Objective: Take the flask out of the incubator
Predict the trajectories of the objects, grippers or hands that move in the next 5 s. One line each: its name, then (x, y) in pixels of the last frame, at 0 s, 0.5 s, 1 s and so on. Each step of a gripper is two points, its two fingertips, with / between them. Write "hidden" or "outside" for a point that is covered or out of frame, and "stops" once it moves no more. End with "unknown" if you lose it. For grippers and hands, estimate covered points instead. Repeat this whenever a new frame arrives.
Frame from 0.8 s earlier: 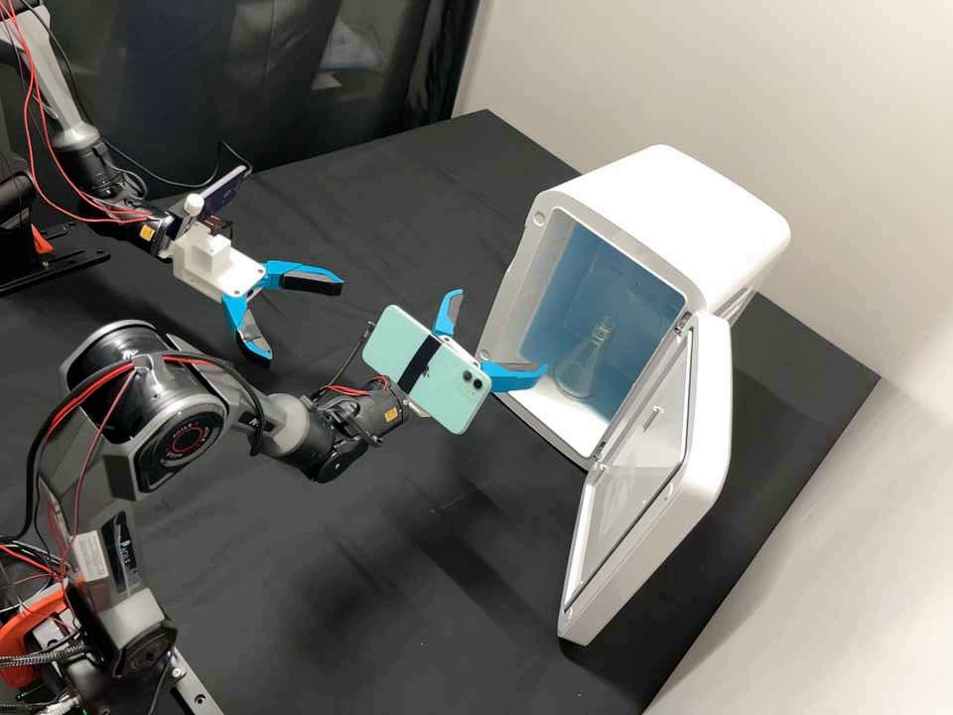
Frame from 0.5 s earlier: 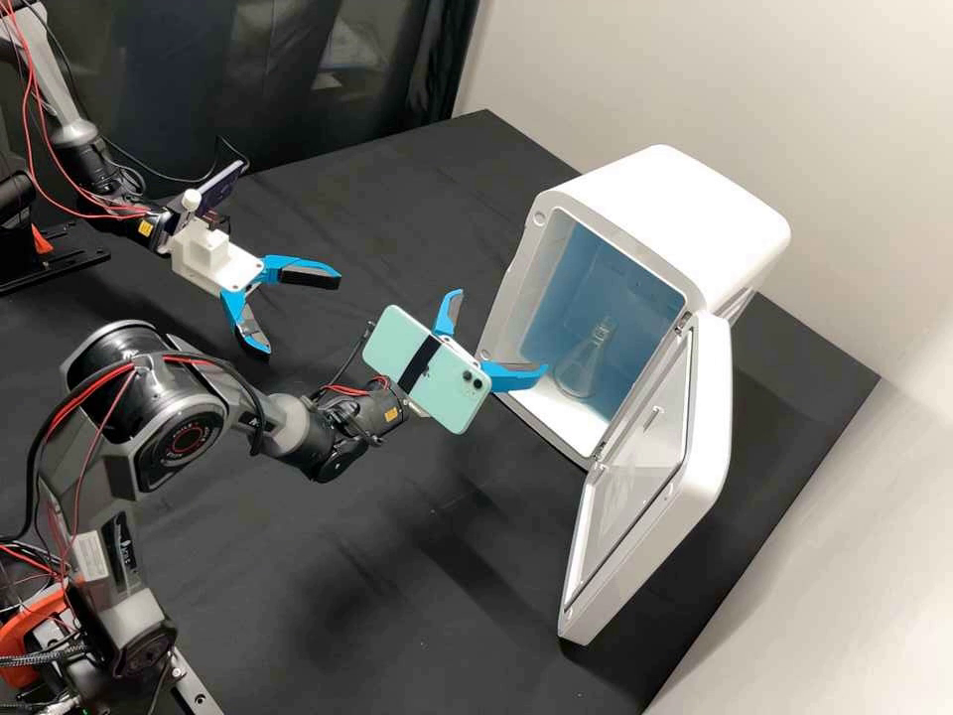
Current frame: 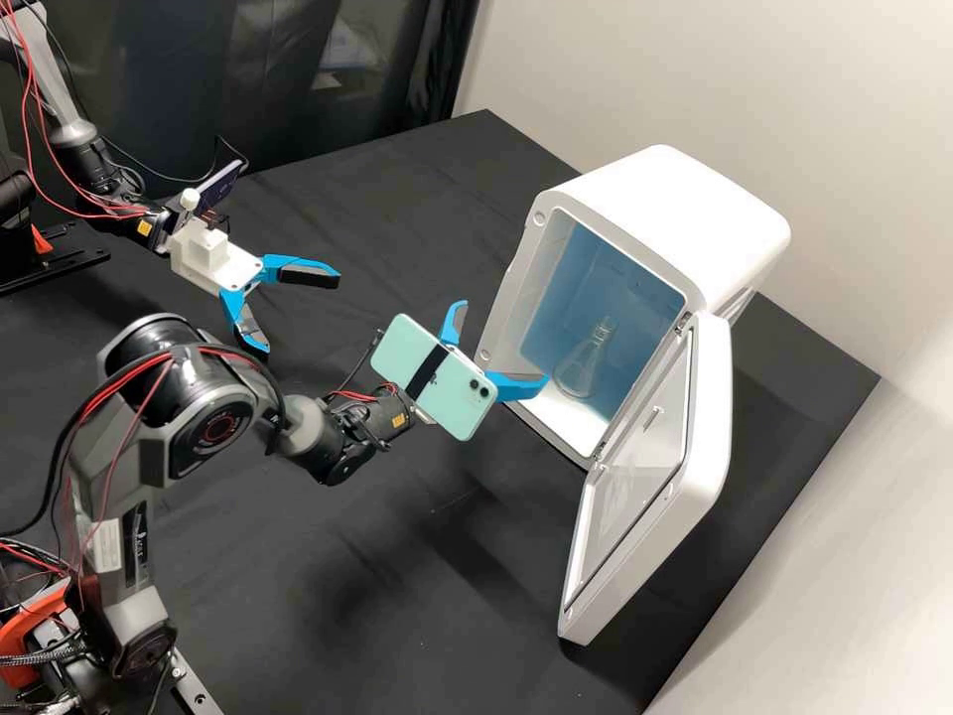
right gripper: (466, 301)/(548, 378) (493, 335)/(566, 414) (510, 333)/(582, 412) (527, 331)/(597, 410) (537, 332)/(603, 412) (552, 329)/(616, 409) (566, 324)/(628, 402) (575, 317)/(635, 392) (581, 312)/(638, 382) (586, 322)/(634, 376) (590, 340)/(627, 369)

